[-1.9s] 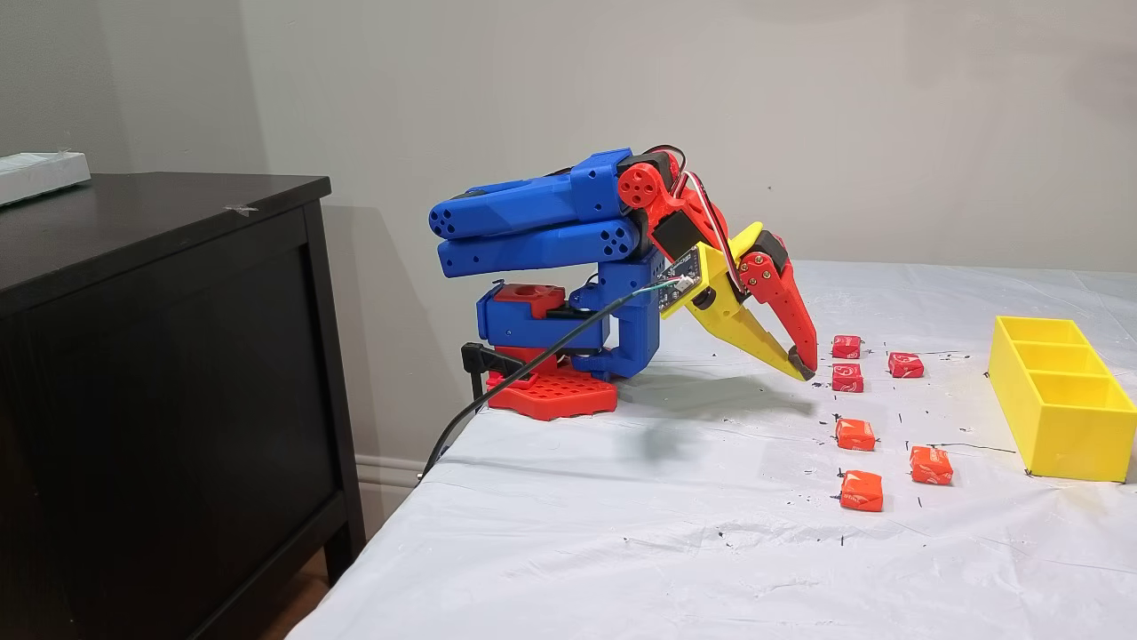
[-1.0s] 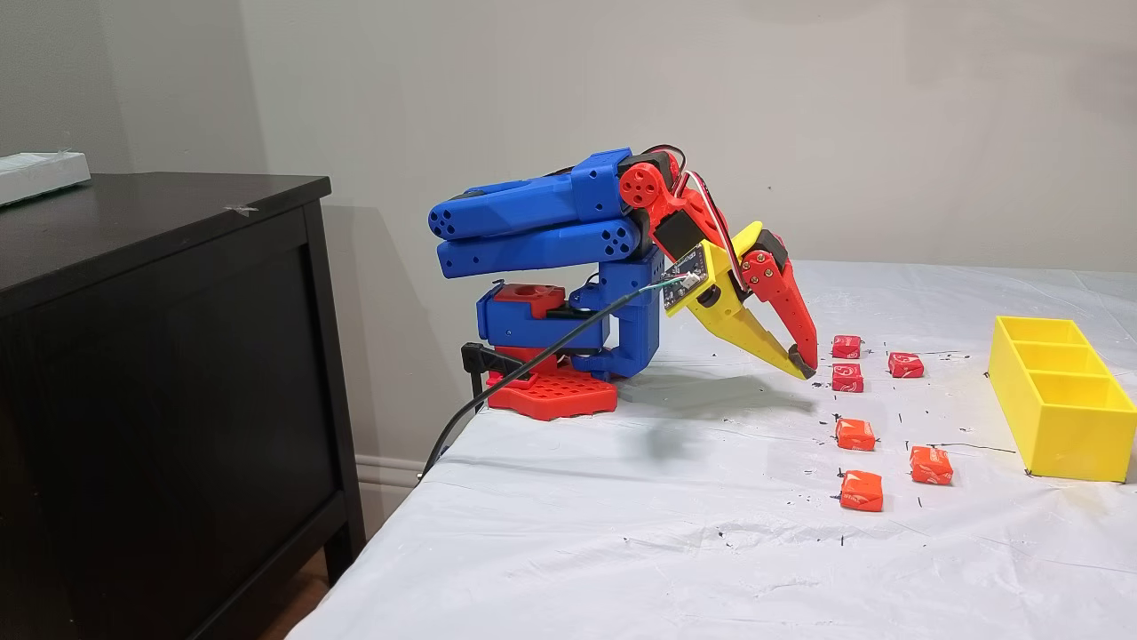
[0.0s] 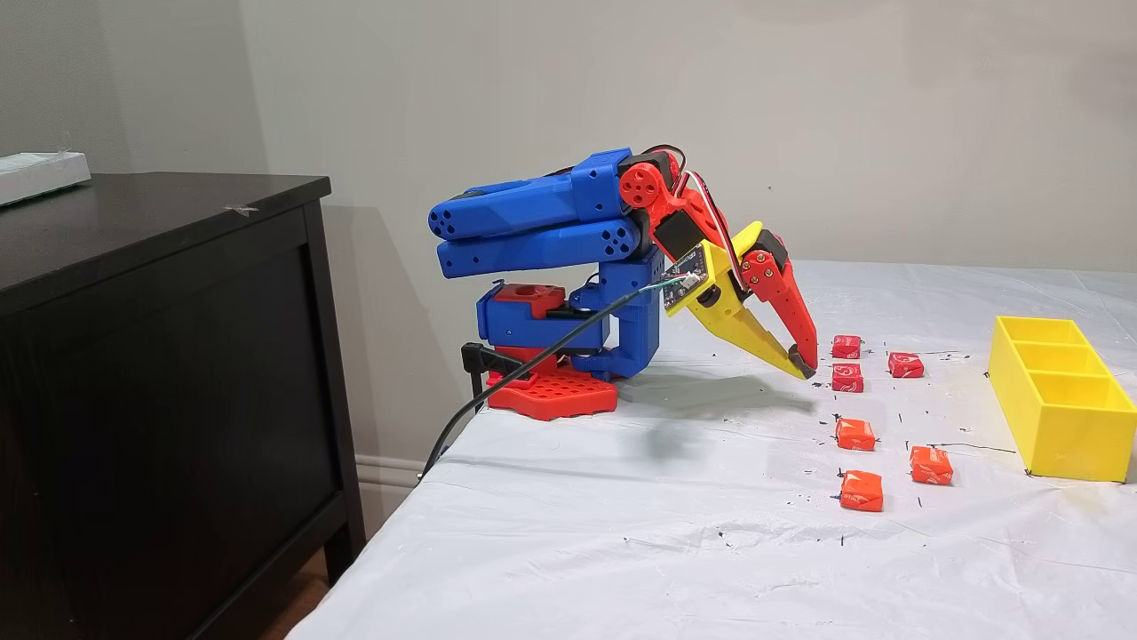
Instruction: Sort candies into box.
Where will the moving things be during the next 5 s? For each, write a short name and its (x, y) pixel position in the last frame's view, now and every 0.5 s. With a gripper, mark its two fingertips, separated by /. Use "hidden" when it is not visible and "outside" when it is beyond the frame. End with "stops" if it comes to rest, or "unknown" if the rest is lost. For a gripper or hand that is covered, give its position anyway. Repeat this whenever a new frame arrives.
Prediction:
yellow and red gripper: (803, 379)/(812, 373) (805, 373)/(814, 368) (812, 364)/(821, 357) (805, 306)/(814, 300) (817, 261)/(830, 258) (808, 297)/(821, 293) (808, 316)/(873, 305) (818, 324)/(903, 312) (826, 332)/(909, 322) (822, 346)/(898, 339) (822, 354)/(883, 350)

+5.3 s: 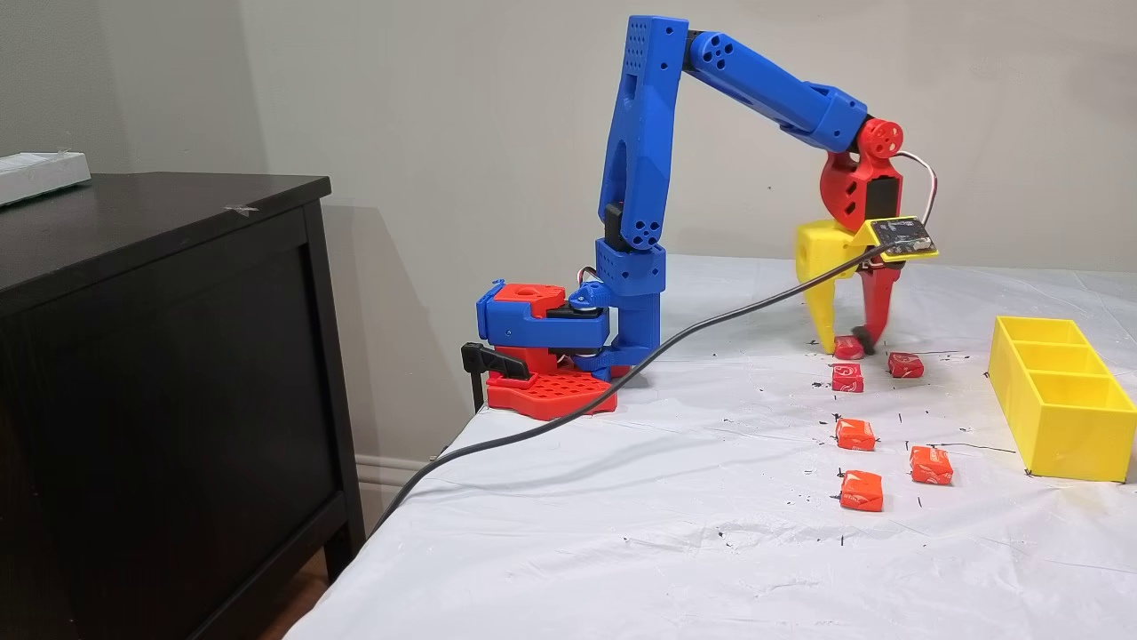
red wrapped candy: (849, 348) (914, 319) (979, 289) (1033, 270) (1037, 292) (1039, 305) hidden hidden hidden hidden hidden
yellow and red gripper: (830, 354)/(869, 352) (897, 327)/(933, 319) (964, 300)/(998, 286) (1020, 283)/(1053, 265) (1023, 303)/(1060, 289) (1022, 313)/(1062, 299) (1026, 311)/(1091, 283) (1004, 295)/(1033, 284) (937, 302)/(974, 297) (875, 317)/(933, 312) (872, 338)/(945, 333)

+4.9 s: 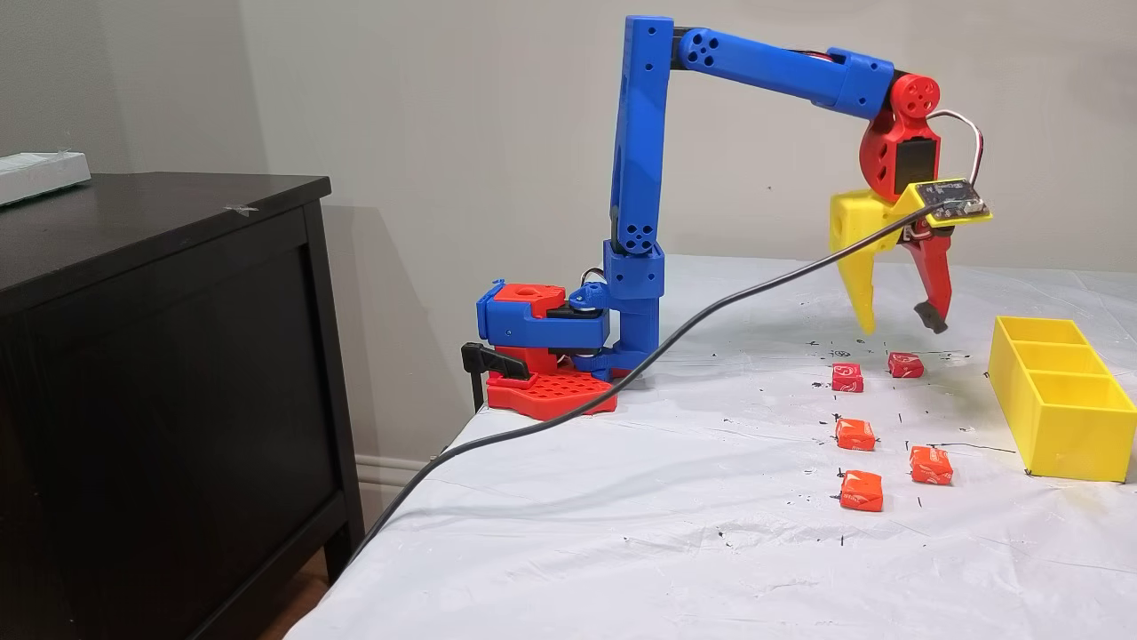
red wrapped candy: (906, 364) (906, 364) (903, 365) (903, 361) (937, 320) (1040, 262) (1050, 315) hidden hidden hidden hidden
yellow and red gripper: (870, 334)/(942, 331) (876, 354)/(958, 343) (879, 366)/(937, 359) (883, 370)/(922, 366) (918, 334)/(955, 324) (1025, 280)/(1067, 263) (1033, 332)/(1082, 321) (1024, 333)/(1103, 324) (998, 337)/(1084, 325) (922, 342)/(1004, 333) (847, 347)/(924, 342)

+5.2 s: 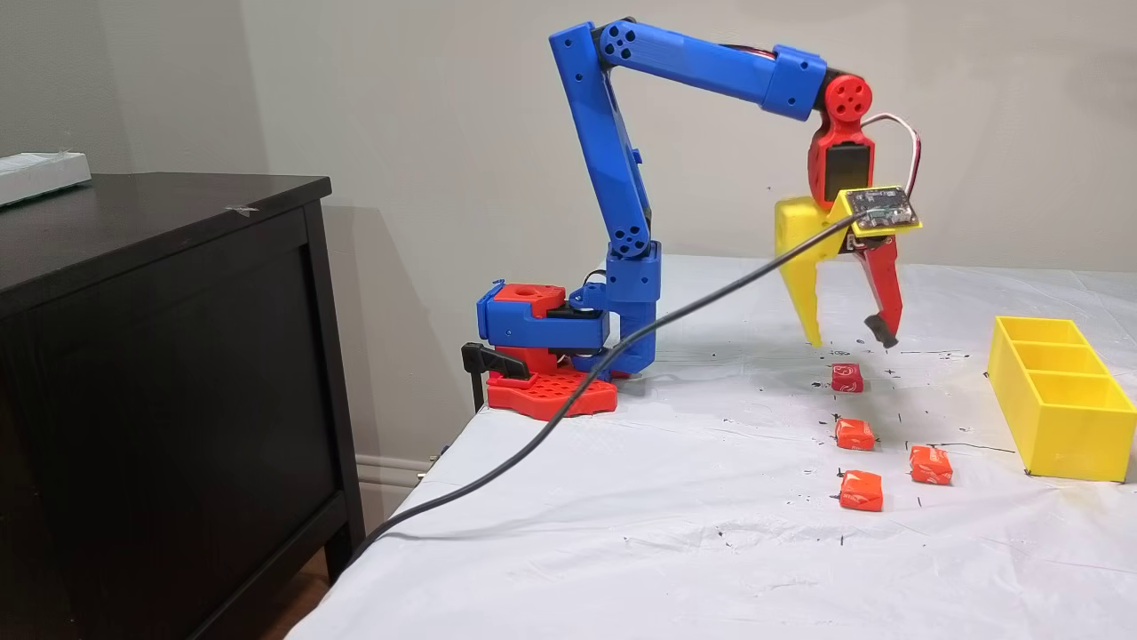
red wrapped candy: (847, 377) (847, 377) (847, 377) (861, 362) (946, 309) (1019, 305) (1057, 346) hidden hidden hidden hidden
yellow and red gripper: (817, 348)/(892, 345) (819, 369)/(904, 361) (823, 384)/(893, 380) (840, 374)/(884, 370) (927, 325)/(966, 314) (998, 322)/(1042, 310) (1034, 363)/(1080, 352) (1041, 372)/(1127, 340) (1003, 362)/(1035, 353) (867, 379)/(881, 377) (824, 395)/(892, 398)

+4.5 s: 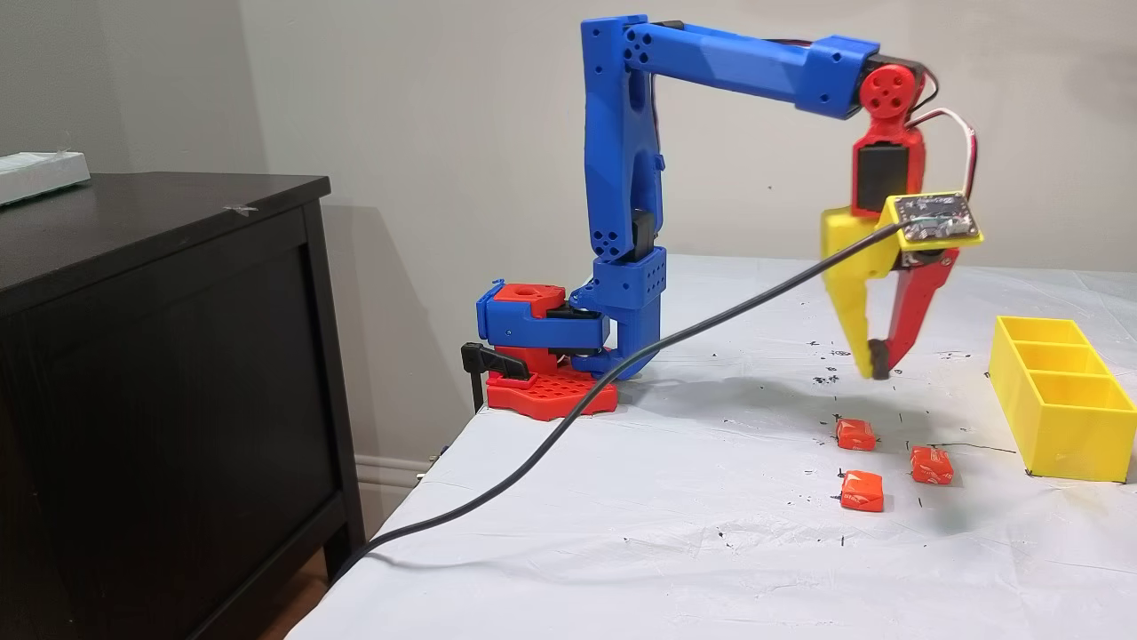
orange wrapped candy: (855, 434) (855, 434) (855, 434) (856, 434) (858, 435) (869, 422) (915, 355) (961, 287) (1001, 279) (1042, 292) (1045, 303)
yellow and red gripper: (867, 379)/(881, 377) (824, 395)/(892, 398) (817, 417)/(913, 420) (823, 427)/(906, 430) (833, 434)/(893, 437) (850, 426)/(892, 428) (895, 362)/(937, 356) (941, 297)/(982, 283) (983, 290)/(1023, 273) (1024, 302)/(1063, 285) (1027, 312)/(1067, 295)

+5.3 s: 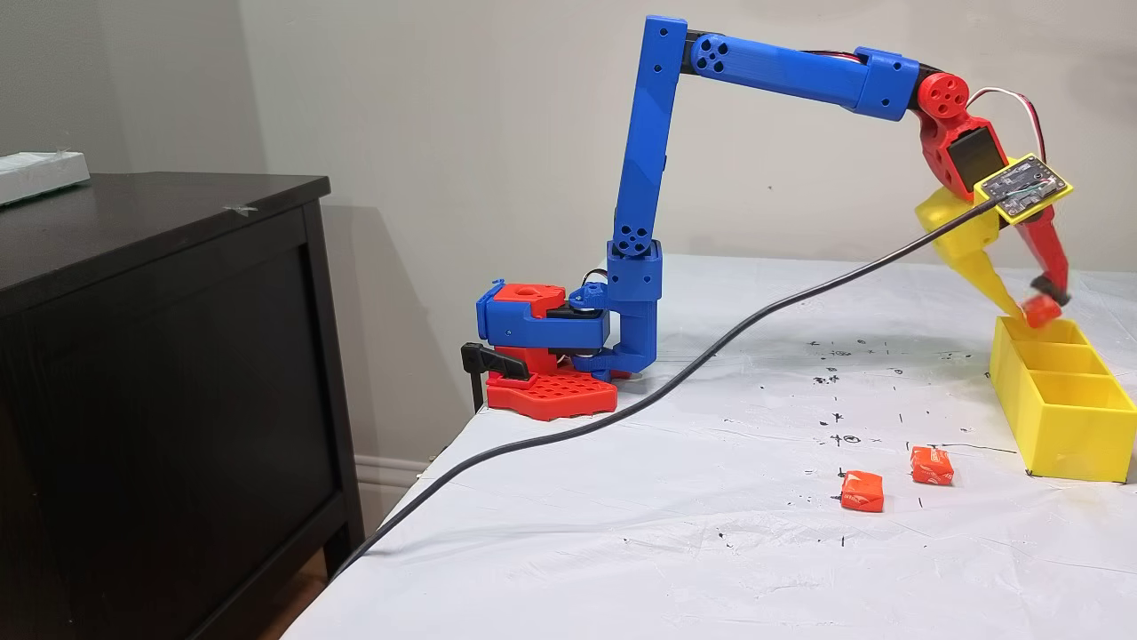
yellow and red gripper: (1023, 318)/(1064, 300) (1011, 321)/(1080, 289) (990, 316)/(1009, 310) (904, 330)/(919, 324) (864, 378)/(879, 373) (867, 407)/(906, 401) (877, 428)/(946, 423) (888, 450)/(986, 444) (897, 455)/(991, 452) (906, 460)/(997, 459) (899, 473)/(982, 475)

